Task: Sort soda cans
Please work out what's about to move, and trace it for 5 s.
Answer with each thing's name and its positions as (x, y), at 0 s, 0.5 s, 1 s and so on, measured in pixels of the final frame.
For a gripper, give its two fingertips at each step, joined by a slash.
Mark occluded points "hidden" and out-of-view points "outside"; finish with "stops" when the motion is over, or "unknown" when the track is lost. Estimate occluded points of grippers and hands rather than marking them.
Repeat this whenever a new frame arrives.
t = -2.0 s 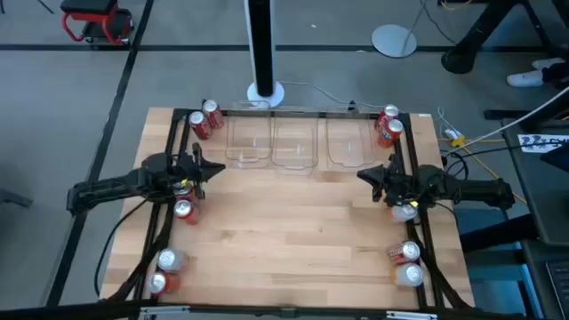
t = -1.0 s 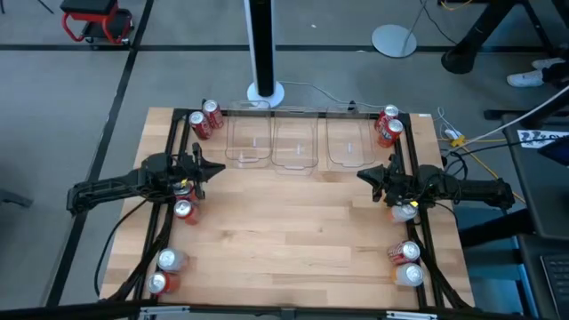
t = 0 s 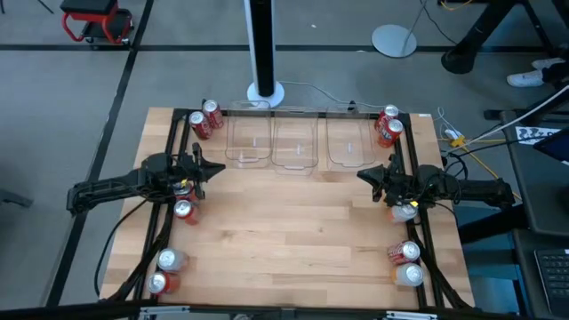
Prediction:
robot's left gripper: (226, 167)/(226, 167) (226, 167)/(226, 167) (225, 167)/(225, 167) (225, 166)/(225, 166) (220, 154)/(220, 154) (215, 132)/(215, 132) (218, 110)/(218, 110) (206, 87)/(206, 87) (206, 81)/(211, 84) (196, 81)/(211, 89) (193, 98)/(207, 107)
robot's right gripper: (357, 175)/(358, 173) (357, 175)/(358, 173) (357, 175)/(358, 173) (357, 175)/(358, 173) (359, 168)/(360, 166) (364, 157)/(365, 155) (371, 150)/(373, 149) (370, 150)/(372, 149) stops

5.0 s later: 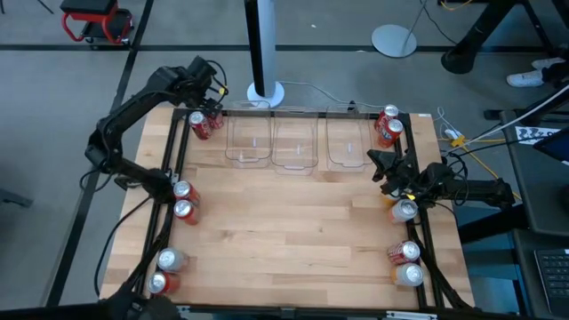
robot's left gripper: (194, 99)/(207, 107) (190, 109)/(203, 116) (194, 114)/(207, 121) (194, 109)/(206, 117) (195, 112)/(205, 123) (195, 114)/(204, 125) (198, 118)/(207, 129) (193, 112)/(205, 122) (193, 118)/(203, 127) stops

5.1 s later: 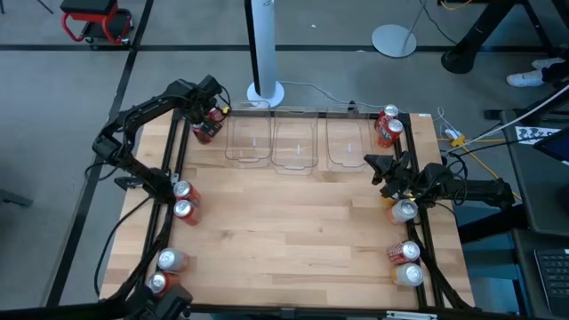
red soda can: (202, 131) (202, 131) (202, 131) (202, 131) (202, 131) (203, 132) (206, 134) (215, 127) (228, 114) (241, 108) (252, 101)
robot's left gripper: (195, 119)/(205, 128) (194, 112)/(205, 121) (194, 114)/(210, 126) (193, 116)/(210, 126) (194, 116)/(209, 127) (195, 126)/(209, 138) (197, 130)/(209, 139) (203, 126)/(215, 137) (217, 107)/(229, 118) (230, 107)/(242, 117) (241, 101)/(253, 111)

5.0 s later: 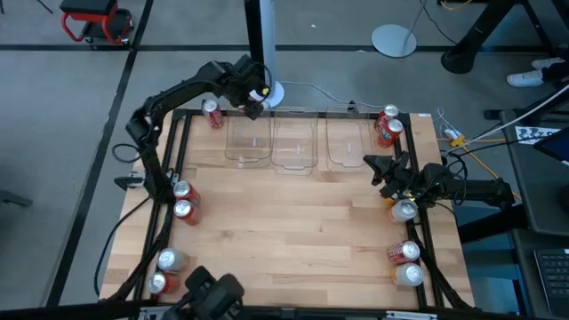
red soda can: (252, 101) (253, 108) (252, 117) (251, 124) (250, 126) (257, 119) stops
robot's left gripper: (241, 101)/(253, 111) (246, 110)/(256, 120) (248, 111)/(259, 122) (250, 110)/(261, 120) (249, 114)/(259, 124) (256, 106)/(266, 116) (256, 102)/(266, 113) (256, 102)/(267, 113) (252, 99)/(264, 112) (225, 87)/(241, 99) (200, 84)/(218, 94)

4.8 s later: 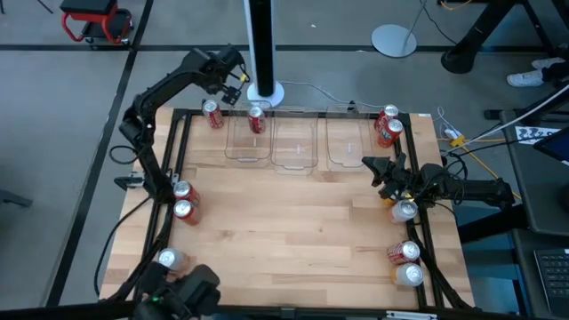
red soda can: (213, 115) (213, 115) (213, 115) (213, 115) (213, 115) (213, 115) (213, 115) (213, 115) (217, 110) (227, 107) (239, 116)
robot's left gripper: (205, 84)/(223, 95) (200, 93)/(217, 102) (202, 100)/(219, 108) (203, 104)/(219, 111) (203, 106)/(218, 113) (204, 105)/(218, 112) (204, 106)/(218, 113) (205, 108)/(217, 114) (200, 97)/(213, 104) (218, 99)/(230, 108) (229, 110)/(239, 119)

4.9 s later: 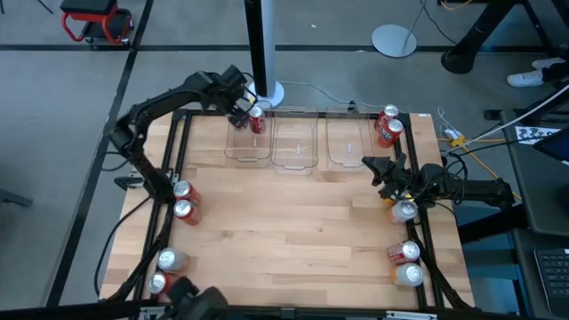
robot's left gripper: (227, 108)/(238, 117) (235, 110)/(245, 120) (236, 109)/(248, 120) (232, 97)/(245, 109) (238, 117)/(249, 131) (255, 122)/(263, 139) (263, 116)/(269, 134) (259, 123)/(266, 140) stops
robot's right gripper: (362, 160)/(363, 159) (362, 160)/(363, 159) (362, 160)/(363, 159) (362, 160)/(363, 159) (365, 157)/(366, 156) (370, 154)/(372, 152) (375, 127)/(377, 125) (389, 90)/(389, 88) (387, 78)/(387, 75) (391, 87)/(390, 84) (388, 108)/(385, 94)

